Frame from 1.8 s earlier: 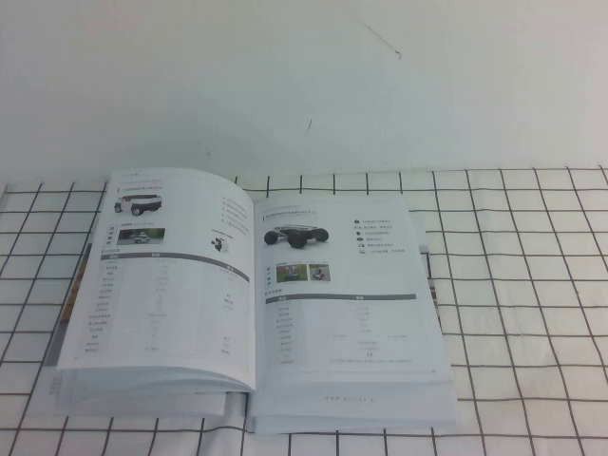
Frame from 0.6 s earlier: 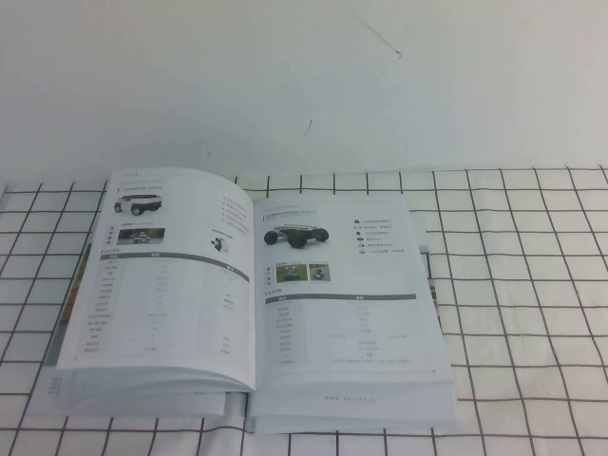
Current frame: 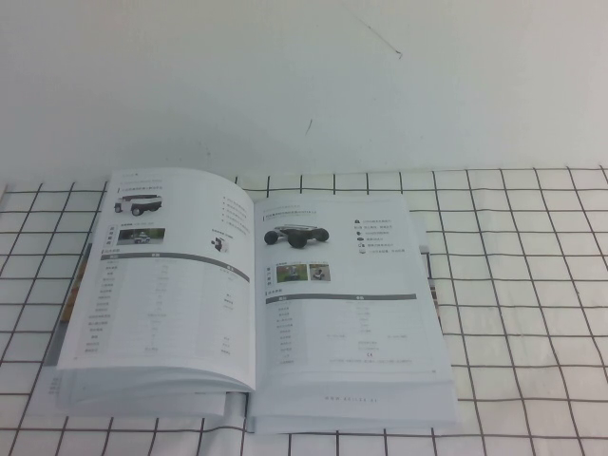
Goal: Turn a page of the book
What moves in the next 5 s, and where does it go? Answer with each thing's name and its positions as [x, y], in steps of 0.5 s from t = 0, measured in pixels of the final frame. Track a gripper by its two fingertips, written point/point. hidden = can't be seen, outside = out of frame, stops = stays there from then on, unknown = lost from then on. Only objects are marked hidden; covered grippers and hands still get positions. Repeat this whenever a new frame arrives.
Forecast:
robot's left gripper: outside outside outside outside outside outside outside [166, 232]/[166, 232] [190, 248]/[190, 248] [184, 317]/[185, 317] [146, 352]/[146, 352]
robot's right gripper: outside outside outside outside outside outside outside outside outside [509, 291]/[509, 291] [447, 290]/[449, 289]

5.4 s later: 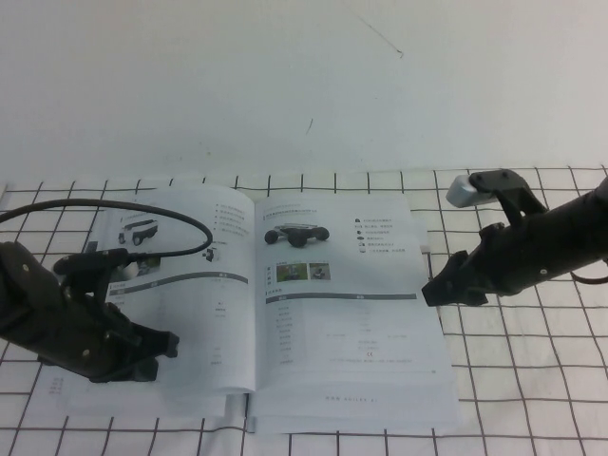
printed book page: [342, 288] [342, 288] [342, 288] [341, 287] [341, 286] [342, 285] [340, 284] [336, 281] [331, 277] [333, 279] [338, 284]
robot's left gripper: [150, 371]/[150, 371] [152, 371]/[152, 371] [152, 372]/[152, 371] [152, 371]/[152, 371] [154, 368]/[154, 368] [184, 245]/[184, 245] [202, 296]/[202, 296] [201, 307]/[201, 307] stops
robot's right gripper: [428, 296]/[447, 290] [407, 306]/[425, 300] [412, 300]/[431, 294] [393, 297]/[411, 292] [400, 302]/[417, 294] [412, 276]/[430, 267] [413, 276]/[431, 267] [409, 280]/[428, 273] [398, 292]/[418, 287] [375, 290]/[393, 285] [380, 280]/[398, 272]

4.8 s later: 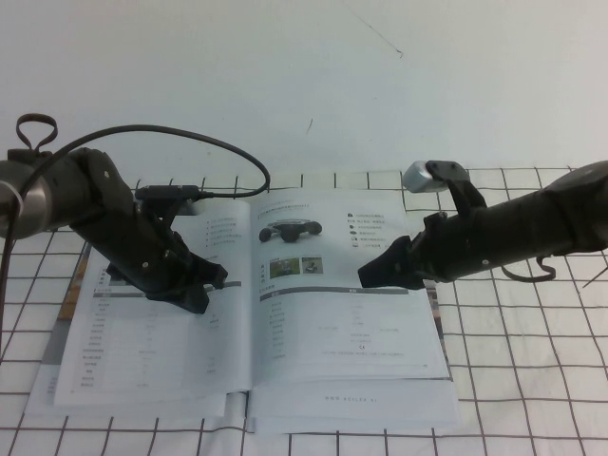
robot's right gripper: [364, 277]/[381, 272] [410, 288]/[430, 279] [388, 288]/[407, 281] [384, 285]/[402, 278] [401, 285]/[420, 277] [396, 280]/[416, 273] [377, 275]/[395, 268] [351, 261]/[368, 256] [401, 265]/[420, 257] [400, 278]/[419, 271] [370, 280]/[388, 274]

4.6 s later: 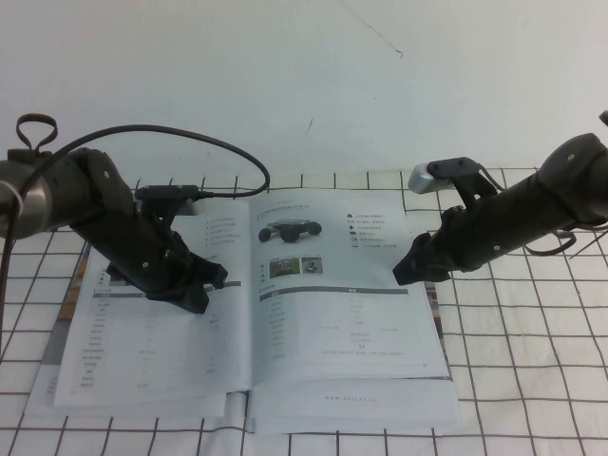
printed book page: [338, 285] [327, 279] [316, 272] [309, 268] [321, 275] [333, 282] [338, 285] [338, 285] [338, 285] [323, 279] [288, 269]
robot's right gripper: [397, 279]/[416, 272] [358, 283]/[376, 276] [329, 265]/[346, 262] [325, 258]/[341, 255] [310, 257]/[324, 255] [365, 258]/[382, 248] [391, 279]/[412, 269] [393, 277]/[414, 268] [396, 277]/[417, 267] [377, 278]/[397, 270] [313, 274]/[327, 275]

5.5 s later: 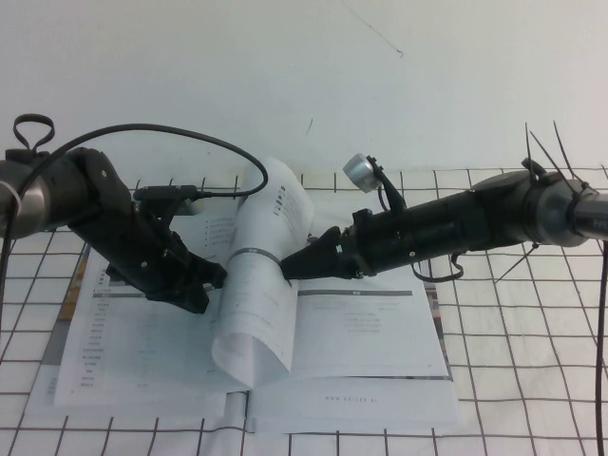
printed book page: [261, 266] [246, 264] [237, 269] [228, 275] [225, 267] [221, 259] [218, 252] [192, 267] [167, 282] [157, 288] [157, 288]
robot's left gripper: [201, 308]/[202, 308] [199, 302]/[199, 303] [164, 182]/[164, 182] [263, 186]/[263, 186] [292, 289]/[292, 289] [261, 278]/[261, 278] [254, 269]/[254, 269] [217, 240]/[217, 240] [147, 244]/[147, 244] [197, 197]/[197, 197] [116, 225]/[116, 225]
robot's right gripper: [286, 268]/[296, 268] [258, 236]/[266, 234] [255, 239]/[263, 237] [254, 235]/[262, 233] [250, 218]/[258, 215] [252, 221]/[259, 217] [300, 114]/[307, 109] [420, 78]/[420, 77] [429, 95]/[429, 95] outside outside

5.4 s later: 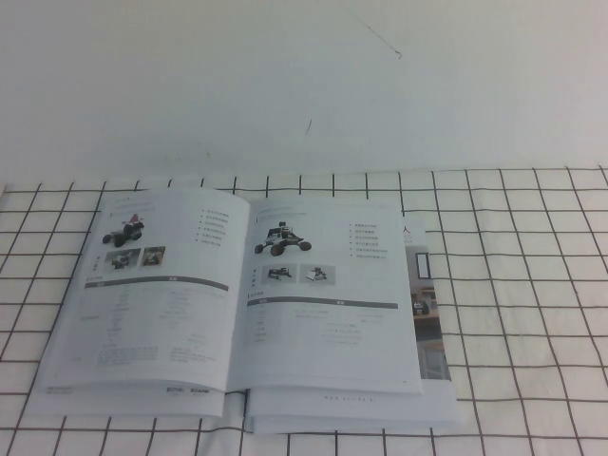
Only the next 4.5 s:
robot's left gripper: outside [74, 387]/[75, 387] [90, 443]/[90, 443] outside [20, 445]/[20, 445] [13, 453]/[13, 453] outside stops

